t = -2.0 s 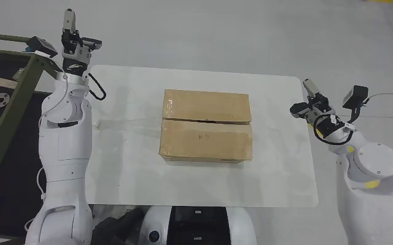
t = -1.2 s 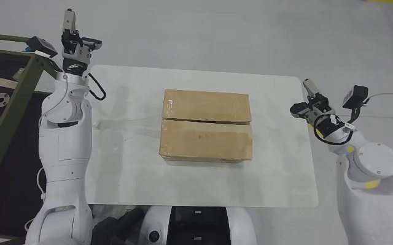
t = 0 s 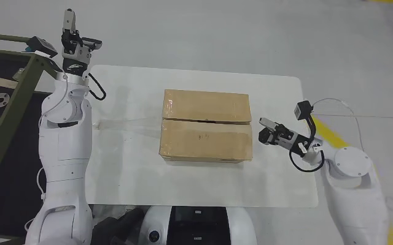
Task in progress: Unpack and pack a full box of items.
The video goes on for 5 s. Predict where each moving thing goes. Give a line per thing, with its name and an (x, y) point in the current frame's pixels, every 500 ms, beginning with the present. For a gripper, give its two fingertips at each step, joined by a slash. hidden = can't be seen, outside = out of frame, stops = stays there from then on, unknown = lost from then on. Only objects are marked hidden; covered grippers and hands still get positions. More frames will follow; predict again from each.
brown cardboard box: (206, 126) (206, 126) (204, 126) (204, 127) (203, 129) (202, 137) (201, 143) (202, 140) (203, 133) (204, 138) (204, 140)
robot's right gripper: (261, 119)/(260, 133) (253, 123)/(253, 135) (256, 124)/(252, 135) (265, 132)/(253, 138) (265, 165)/(252, 157) (255, 192)/(246, 177) (240, 199)/(239, 188) (226, 188)/(234, 184) (228, 165)/(237, 169) (239, 164)/(240, 168) (278, 126)/(269, 138)

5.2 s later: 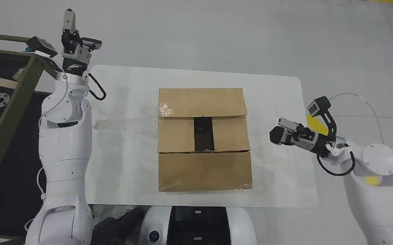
robot's left gripper: (94, 34)/(68, 10) (94, 34)/(68, 10) (94, 34)/(68, 10) (125, 53)/(109, 36) (155, 86)/(145, 82) (168, 100)/(158, 97) (173, 115)/(170, 115) (169, 128)/(161, 126) (168, 123)/(163, 117) (171, 107)/(160, 97) (175, 90)/(161, 77)

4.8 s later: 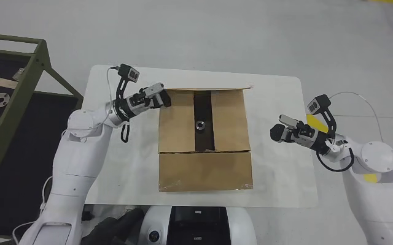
brown cardboard box: (204, 139) (204, 130) (204, 128) (204, 127) (204, 129) (204, 131) (204, 127) stops
robot's left gripper: (173, 96)/(160, 86) (176, 77)/(163, 63) (171, 61)/(168, 44) (163, 62)/(171, 43) (161, 69)/(175, 53) (163, 76)/(180, 65) (160, 64)/(169, 48) (142, 63)/(142, 53) (118, 66)/(113, 66) stops

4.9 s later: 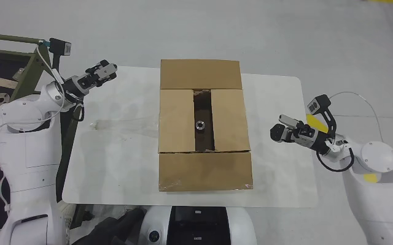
robot's right gripper: (281, 116)/(271, 130) (266, 121)/(259, 133) (220, 128)/(226, 140) (197, 127)/(208, 138) (187, 127)/(199, 140) (182, 129)/(192, 145) (183, 125)/(186, 140) (168, 136)/(173, 144) (152, 141)/(162, 143) (152, 141)/(162, 143) (145, 143)/(156, 145)

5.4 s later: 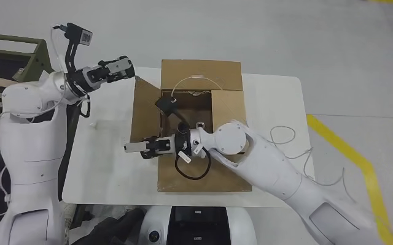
robot's left gripper: (136, 64)/(128, 63) (137, 79)/(136, 70) (134, 87)/(138, 77) (147, 95)/(156, 88) (156, 97)/(167, 91) (154, 90)/(161, 84) (166, 87)/(177, 83) (189, 90)/(206, 85) (191, 90)/(209, 85) (205, 103)/(225, 100) (208, 107)/(231, 102)
robot's right gripper: (126, 148)/(141, 148) (125, 148)/(139, 150) (160, 136)/(163, 140) (184, 134)/(180, 138) (199, 135)/(189, 139) (205, 137)/(193, 144) (229, 151)/(209, 156) (238, 158)/(217, 164) (237, 157)/(217, 163) (233, 158)/(216, 163) (232, 158)/(219, 162)

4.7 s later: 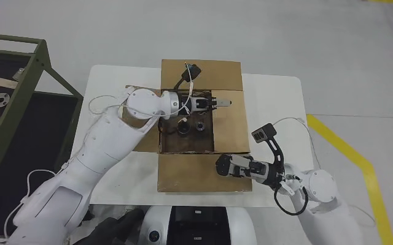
brown cardboard box: (191, 126) (191, 126) (191, 126) (192, 126) (192, 126) (198, 125) (202, 125) (202, 125) (202, 126) (200, 126) (195, 126)
robot's left gripper: (209, 106)/(231, 103) (210, 106)/(232, 99) (218, 101)/(238, 92) (226, 95)/(243, 86) (228, 95)/(243, 86) (205, 90)/(215, 83) (172, 88)/(176, 82) (137, 80)/(135, 68) (119, 71)/(112, 52) stops
robot's right gripper: (233, 158)/(216, 163) (228, 160)/(217, 164) (218, 159)/(212, 165) (215, 149)/(213, 159) (240, 142)/(229, 147) (270, 135)/(252, 140) (286, 120)/(266, 131) (282, 115)/(267, 129) (283, 113)/(269, 128) (280, 106)/(271, 124) (264, 109)/(258, 129)

